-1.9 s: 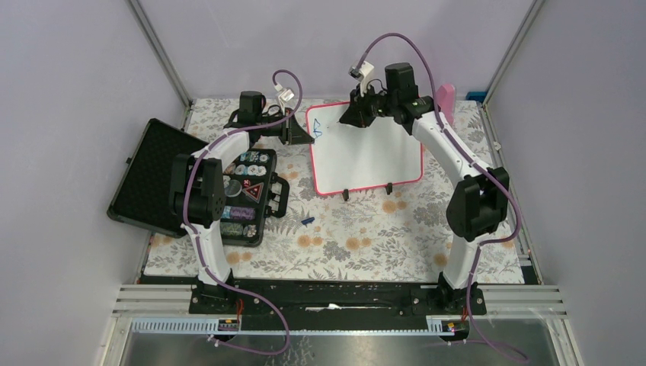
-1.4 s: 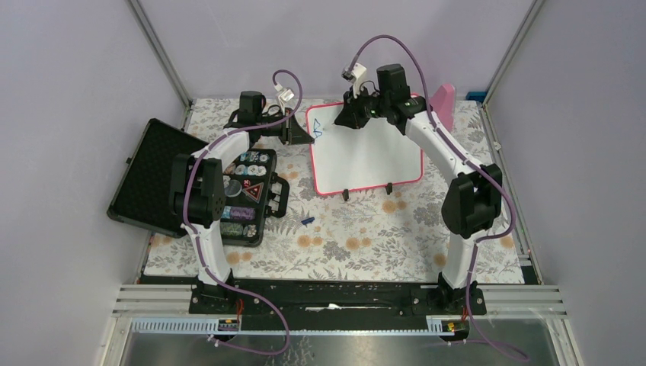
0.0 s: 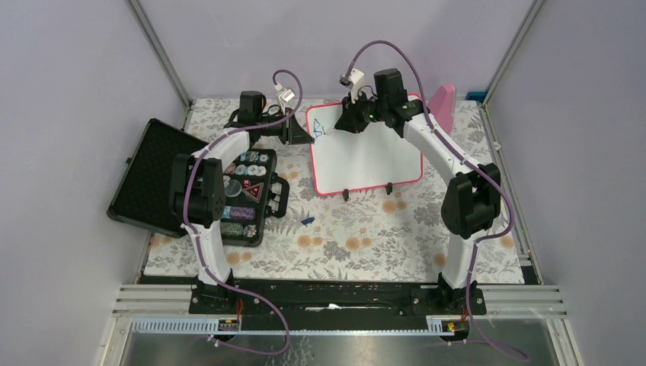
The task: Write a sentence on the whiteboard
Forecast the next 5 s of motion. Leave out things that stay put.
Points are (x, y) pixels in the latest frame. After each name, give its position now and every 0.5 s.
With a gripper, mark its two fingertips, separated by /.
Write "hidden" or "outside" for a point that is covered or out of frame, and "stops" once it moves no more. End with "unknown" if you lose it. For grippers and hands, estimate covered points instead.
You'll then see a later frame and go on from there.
white marker pen: (333, 128) (334, 123) (336, 122) (339, 126) (341, 120) (340, 120) (339, 121) (338, 125) (339, 126) (341, 123) (343, 118)
robot's right gripper: (336, 126)/(338, 125) (336, 122)/(338, 121) (340, 119)/(341, 117) (343, 124)/(344, 123) (344, 117)/(346, 116) (343, 117)/(345, 116) (342, 118)/(343, 117) (341, 124)/(343, 123) (343, 124)/(344, 123) (344, 124)/(345, 122) (347, 113)/(348, 112)

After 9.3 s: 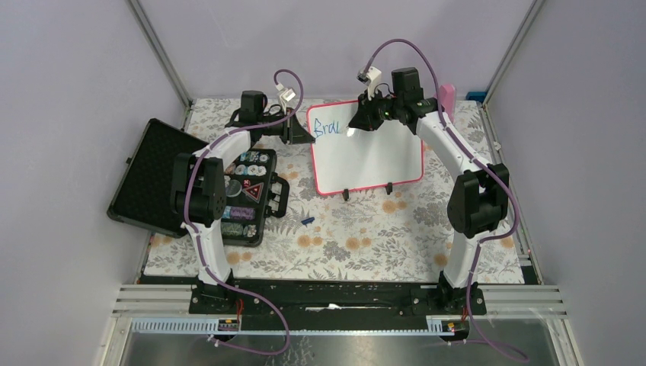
white marker pen: (347, 126) (350, 123) (352, 117) (355, 121) (354, 122) (354, 123) (357, 118) (355, 117) (353, 124) (354, 125) (359, 123)
robot's right gripper: (351, 124)/(352, 123) (354, 120)/(355, 119) (356, 114)/(357, 113) (358, 118)/(360, 117) (358, 120)/(359, 118) (359, 120)/(360, 119) (363, 115)/(364, 113) (358, 115)/(360, 114) (357, 122)/(358, 121) (358, 123)/(359, 122) (363, 121)/(364, 120)

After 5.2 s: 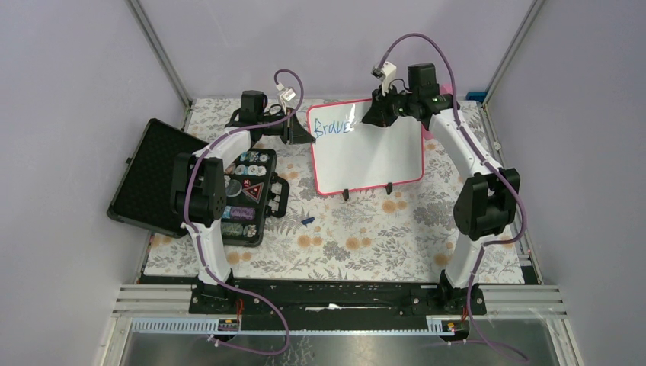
white marker pen: (360, 122) (364, 121) (368, 119) (370, 119) (368, 122) (366, 124) (358, 130) (353, 134) (371, 120) (378, 115) (383, 111)
robot's right gripper: (364, 120)/(365, 118) (365, 114)/(367, 113) (375, 118)/(376, 117) (373, 117)/(375, 116) (369, 122)/(371, 121) (369, 122)/(371, 121) (365, 126)/(367, 125) (354, 131)/(355, 130) (375, 117)/(376, 116) (386, 111)/(387, 110) (387, 110)/(388, 109)

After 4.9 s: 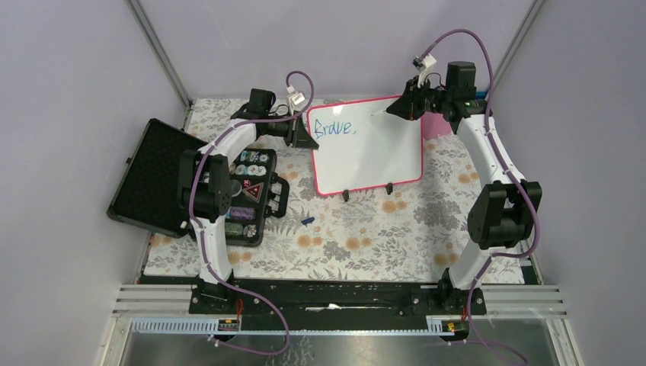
white marker pen: (384, 111) (382, 113) (380, 114) (378, 114) (375, 118) (374, 123) (377, 121) (380, 118) (380, 119) (376, 120) (373, 121)
robot's right gripper: (387, 109)/(389, 108) (386, 112)/(387, 111) (384, 113)/(386, 112) (380, 112)/(382, 111) (379, 114)/(380, 113) (376, 124)/(377, 124) (379, 119)/(381, 118) (384, 116)/(385, 115) (384, 117)/(385, 117) (378, 119)/(379, 119) (376, 119)/(377, 118)

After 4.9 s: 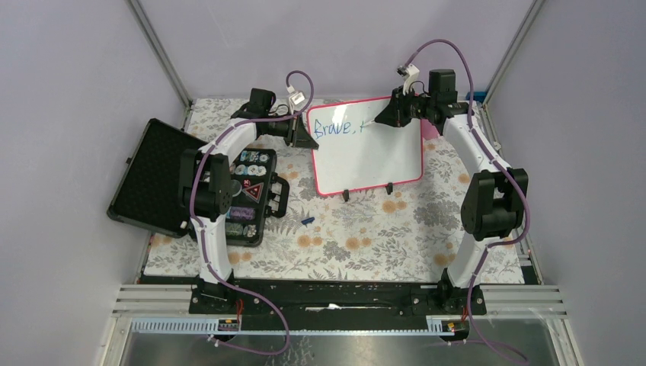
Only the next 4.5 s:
white marker pen: (372, 121) (380, 119) (388, 117) (386, 119) (384, 120) (382, 121) (383, 121) (383, 118) (381, 118) (378, 123)
robot's right gripper: (376, 119)/(377, 119) (381, 121)/(382, 120) (392, 116)/(393, 116) (389, 118)/(390, 117) (385, 119)/(386, 119) (386, 120)/(387, 120) (387, 119)/(389, 118) (388, 116)/(389, 115) (382, 117)/(384, 116) (382, 122)/(383, 121)

